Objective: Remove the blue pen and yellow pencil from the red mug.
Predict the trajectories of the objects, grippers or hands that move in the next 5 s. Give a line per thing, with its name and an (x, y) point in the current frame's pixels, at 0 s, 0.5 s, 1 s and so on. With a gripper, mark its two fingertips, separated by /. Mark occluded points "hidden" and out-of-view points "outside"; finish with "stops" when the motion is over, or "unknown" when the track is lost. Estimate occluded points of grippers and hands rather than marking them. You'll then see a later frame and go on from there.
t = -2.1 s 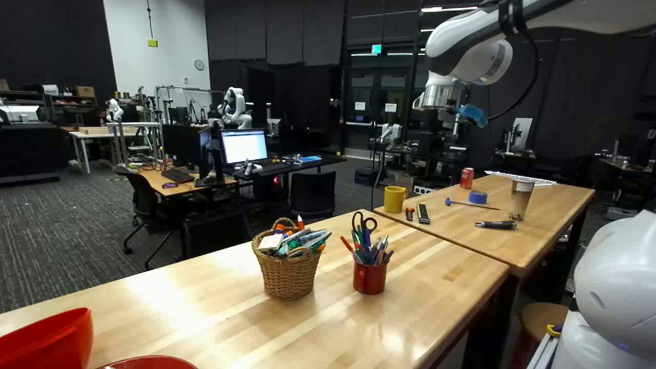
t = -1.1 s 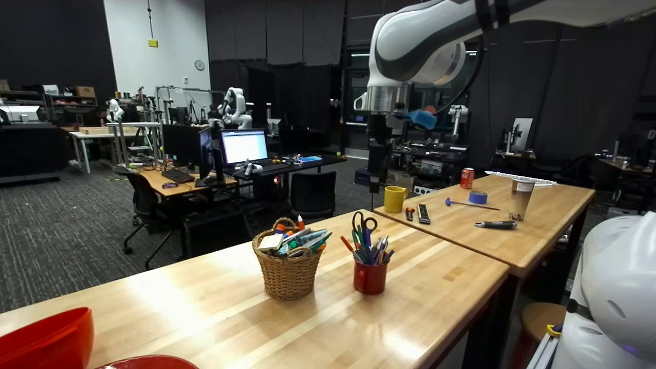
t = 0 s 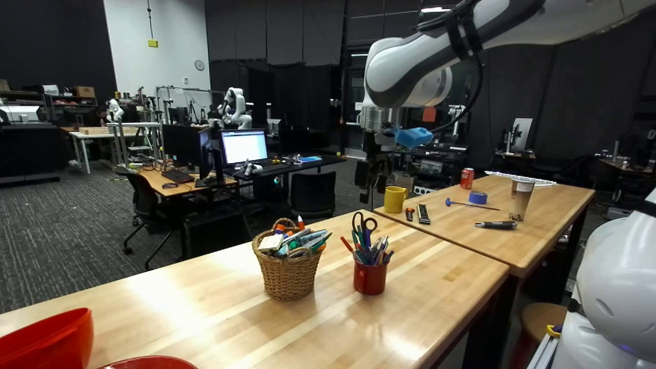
gripper: (380, 194)/(364, 203) (399, 211)/(384, 223) (408, 215)/(394, 229) (398, 220)/(387, 236) (393, 233)/(384, 254) (387, 241)/(379, 264) (383, 245)/(376, 269) (383, 246)/(376, 270) (387, 247)/(381, 271) (386, 256)/(382, 269) (382, 258)/(382, 261)

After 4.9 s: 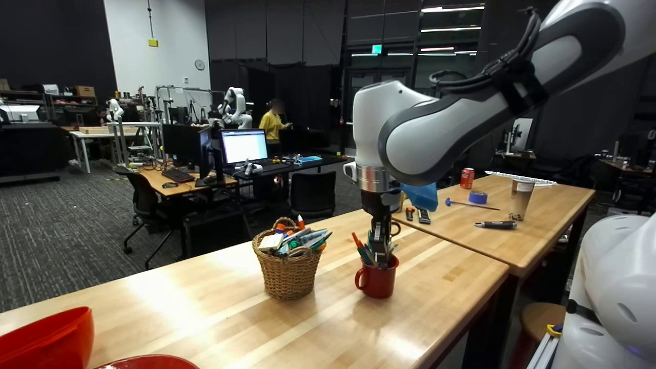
blue pen: (380, 268) (380, 258) (380, 241) (383, 213) (399, 192) (417, 199) (423, 208) (418, 209) (407, 213) (408, 225) (416, 241)
gripper: (383, 259)/(382, 262) (381, 254)/(380, 257) (372, 229)/(372, 232) (372, 188)/(372, 190) (392, 165)/(391, 167) (415, 182)/(414, 184) (416, 186)/(414, 188) (414, 190)/(413, 191) (396, 191)/(394, 193) (401, 208)/(400, 209) (404, 224)/(402, 225)

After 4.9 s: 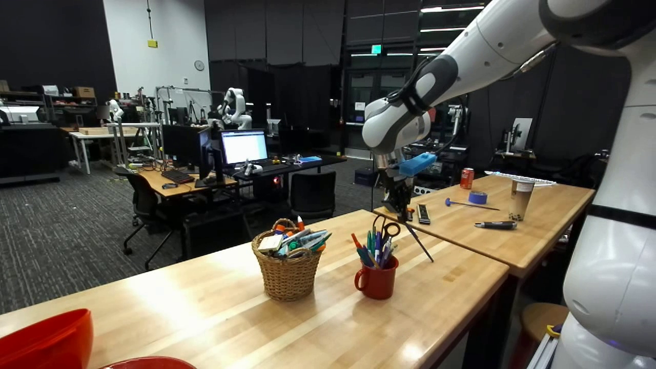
blue pen: (416, 239) (415, 248) (414, 256) stops
gripper: (405, 221)/(403, 222) (400, 219)/(394, 225) (402, 180)/(389, 190) (426, 162)/(413, 171) (428, 199)/(426, 210) (428, 202)/(426, 213) (405, 212)/(408, 228) (380, 220)/(380, 240) (381, 233)/(378, 256) (383, 239)/(380, 266) (383, 246)/(380, 277)

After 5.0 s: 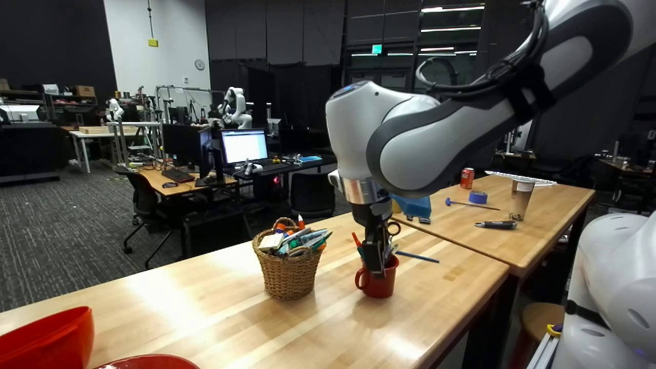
yellow pencil: (376, 268) (376, 268) (376, 267) (376, 265) (379, 252) (387, 213) (393, 191) (411, 182) (425, 188) (425, 193) (410, 198)
gripper: (383, 246)/(380, 277) (378, 249)/(374, 280) (373, 255)/(370, 280) (370, 259)/(369, 266) (367, 238)/(367, 241) (379, 188)/(378, 191) (383, 176)/(383, 179) (402, 159)/(401, 161) (414, 171)/(413, 172) (411, 174)/(410, 175) (395, 182)/(394, 183)

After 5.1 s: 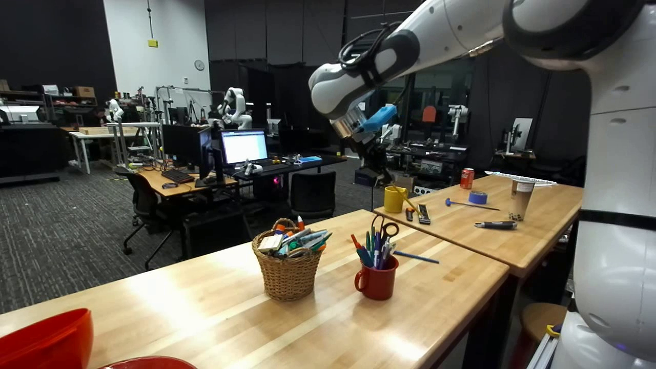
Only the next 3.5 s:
yellow pencil: (405, 199) (388, 197) (387, 212) (384, 212) (381, 214) (372, 231) (365, 245) (365, 245)
gripper: (390, 182)/(389, 183) (375, 186)/(374, 187) (370, 197)/(369, 199) (368, 195)/(366, 196) (366, 195)/(364, 196) (367, 191)/(357, 197) (354, 157)/(336, 163) (350, 138)/(332, 138)

